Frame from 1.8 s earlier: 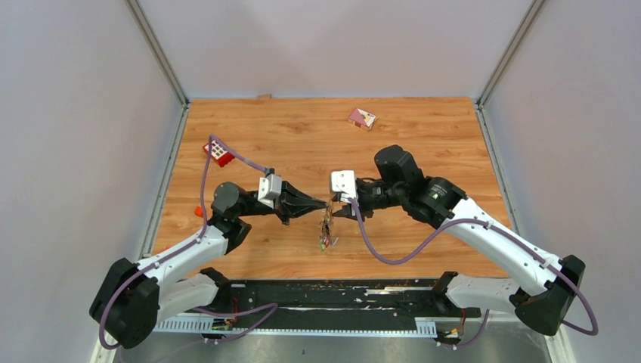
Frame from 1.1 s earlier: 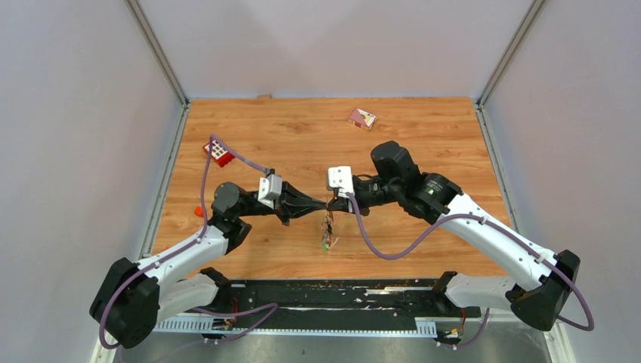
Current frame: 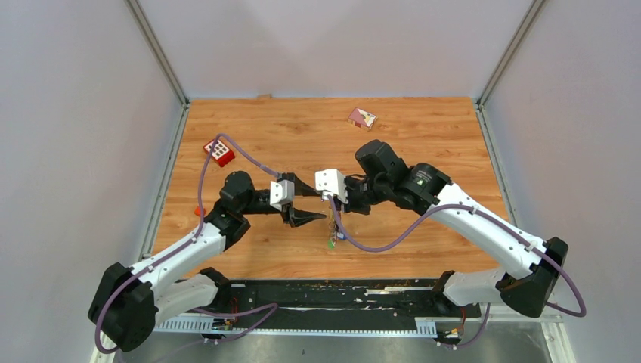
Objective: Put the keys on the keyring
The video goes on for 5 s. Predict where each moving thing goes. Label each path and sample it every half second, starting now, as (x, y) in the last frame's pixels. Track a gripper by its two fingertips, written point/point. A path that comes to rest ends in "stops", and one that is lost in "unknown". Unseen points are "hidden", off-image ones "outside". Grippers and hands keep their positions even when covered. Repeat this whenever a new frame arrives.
robot's left gripper: (325, 195)/(326, 215) (327, 203)/(328, 212) (329, 205)/(329, 210) (329, 206)/(329, 209) (329, 208)/(329, 208) (327, 207)/(327, 207) (327, 205)/(327, 205) (327, 206)/(327, 206) (328, 196)/(329, 205) (328, 201)/(329, 208) (329, 206)/(329, 209)

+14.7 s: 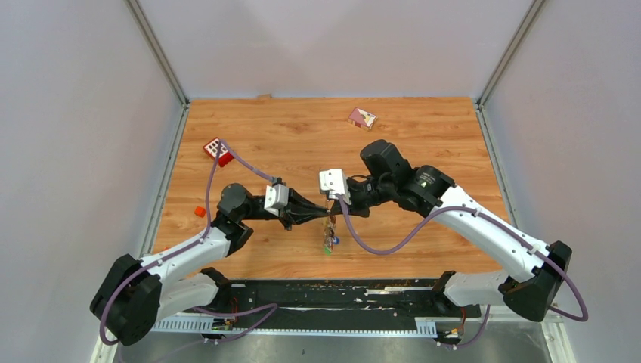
robot's right gripper: (331, 212)/(331, 212) (334, 210)/(334, 210) (333, 210)/(333, 209) (333, 210)/(333, 209) (333, 210)/(333, 209) (333, 211)/(333, 207) (342, 217)/(341, 208) (334, 218)/(334, 216) (332, 220)/(332, 220) (335, 221)/(334, 218) (336, 229)/(334, 212)

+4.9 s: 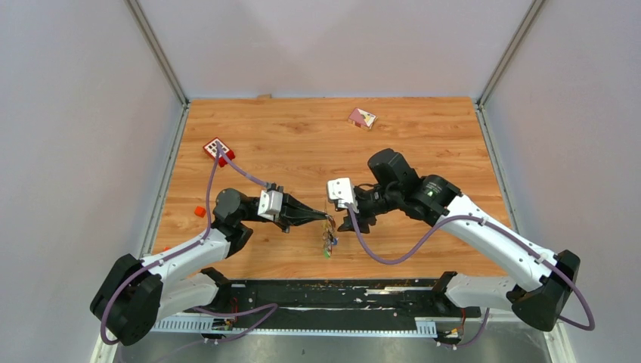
robot's right gripper: (338, 229)/(335, 212) (331, 222)/(330, 216) (332, 226)/(331, 220) (332, 219)/(330, 207) (330, 218)/(329, 210) stops

